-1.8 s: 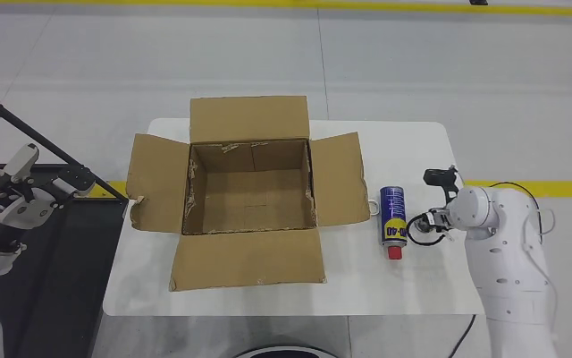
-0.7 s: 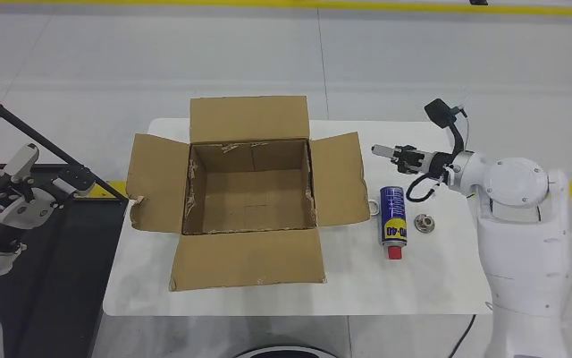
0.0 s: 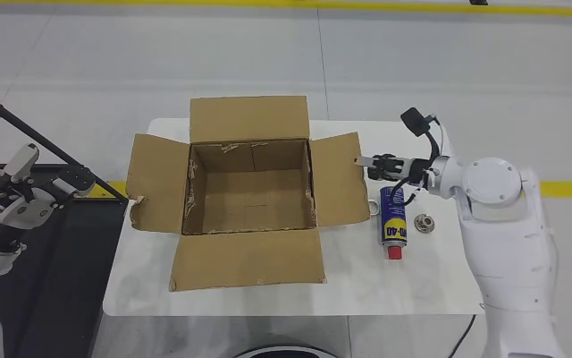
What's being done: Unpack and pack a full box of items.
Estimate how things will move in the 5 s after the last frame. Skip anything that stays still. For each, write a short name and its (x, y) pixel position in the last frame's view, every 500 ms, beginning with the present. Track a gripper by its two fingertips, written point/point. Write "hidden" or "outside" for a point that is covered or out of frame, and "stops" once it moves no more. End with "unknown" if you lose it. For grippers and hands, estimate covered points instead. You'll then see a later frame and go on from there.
robot's right gripper: (353, 158)/(370, 166) (353, 162)/(360, 165) (357, 164)/(358, 165) (361, 171)/(362, 171) (362, 159)/(390, 169) (362, 159)/(394, 170) (362, 159)/(394, 170) (391, 169)/(438, 176) (422, 201)/(474, 212) (418, 218)/(449, 224) (419, 217)/(439, 222)

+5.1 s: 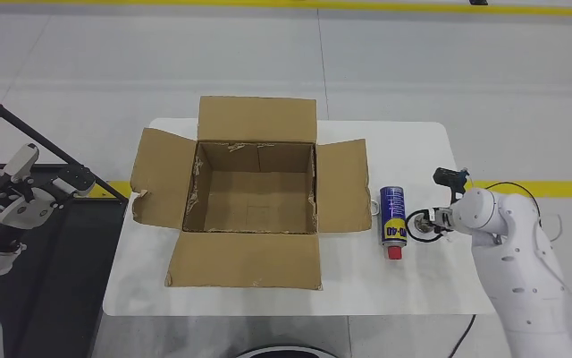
round metal flange: (425, 224) (425, 224) (425, 224) (432, 199) (363, 182) (294, 165) (280, 161) (265, 174) (254, 190) (250, 203) (251, 204)
robot's right gripper: (419, 217)/(438, 222) (417, 217)/(435, 222) (419, 219)/(432, 223) (429, 194)/(437, 197) (374, 150)/(381, 151) (282, 157)/(290, 156) (276, 159)/(284, 158) (264, 172)/(272, 170) (240, 187)/(247, 184) (245, 201)/(252, 197) (237, 206)/(258, 194)

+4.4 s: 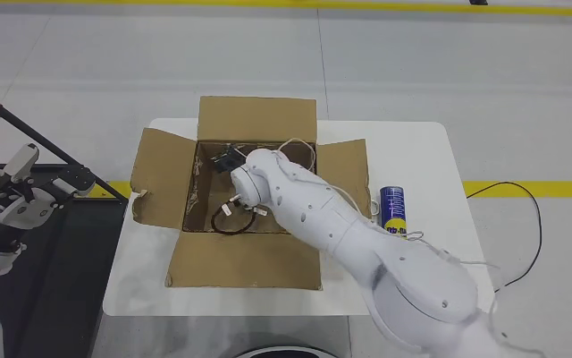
WD-40 spray can: (393, 221) (393, 221) (393, 221) (393, 221) (393, 221) (393, 221) (393, 221) (393, 221) (396, 220) (409, 195) (420, 148)
robot's right gripper: (242, 199)/(249, 195) (240, 205)/(256, 196) (228, 201)/(258, 182) (214, 190)/(247, 170) (202, 180)/(242, 156) (311, 172)/(371, 162) (386, 187)/(446, 195) (374, 205)/(426, 210) (373, 213)/(416, 217) (392, 194)/(418, 197) (403, 138)/(434, 141)

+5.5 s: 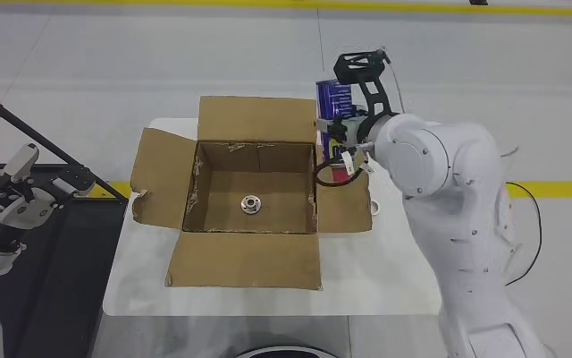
WD-40 spray can: (336, 130) (279, 151) (253, 176) (258, 192) (265, 196) stops
robot's right gripper: (318, 122)/(348, 117) (256, 148)/(281, 134) (235, 180)/(256, 164) (244, 199)/(262, 183) (252, 197)/(270, 182) (256, 195)/(274, 180) (248, 195)/(278, 172) (236, 193)/(278, 159) (273, 182)/(324, 152) (371, 181)/(431, 176) (371, 199)/(411, 200)

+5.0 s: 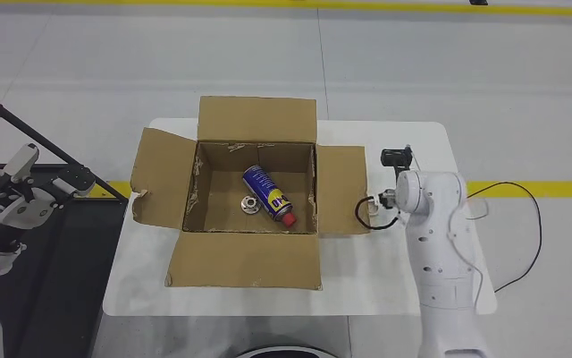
silver metal fitting: (371, 209) (371, 209) (375, 209) (380, 209) (383, 209) (383, 211) (387, 204) (392, 151) hidden hidden hidden
robot's right gripper: (371, 199)/(411, 200) (370, 203)/(400, 205) (375, 205)/(401, 206) (384, 204)/(409, 206) (384, 207)/(402, 210) (385, 211)/(395, 213) (391, 210)/(392, 210) (412, 150)/(413, 150) (309, 143)/(310, 143) (277, 167)/(278, 167) (278, 180)/(281, 178)

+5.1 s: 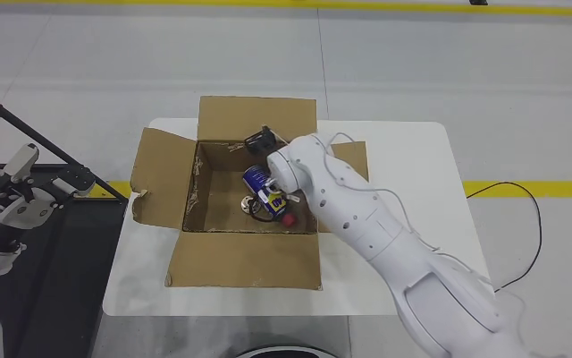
robot's left gripper: (89, 172)/(26, 146) (89, 172)/(26, 146) (83, 169)/(20, 143) (93, 188)/(49, 167) (116, 199)/(90, 181) (139, 189)/(119, 170) (159, 179)/(139, 164) (192, 190)/(184, 177) (200, 200)/(198, 186) (206, 207)/(208, 192) (208, 210)/(212, 196)
robot's right gripper: (276, 182)/(283, 178) (275, 184)/(288, 176) (262, 175)/(290, 161) (253, 178)/(299, 153) (256, 177)/(300, 153) (261, 164)/(305, 144) (272, 163)/(313, 144) (315, 165)/(346, 151) (347, 169)/(375, 169) (348, 177)/(373, 179) (347, 183)/(368, 185)

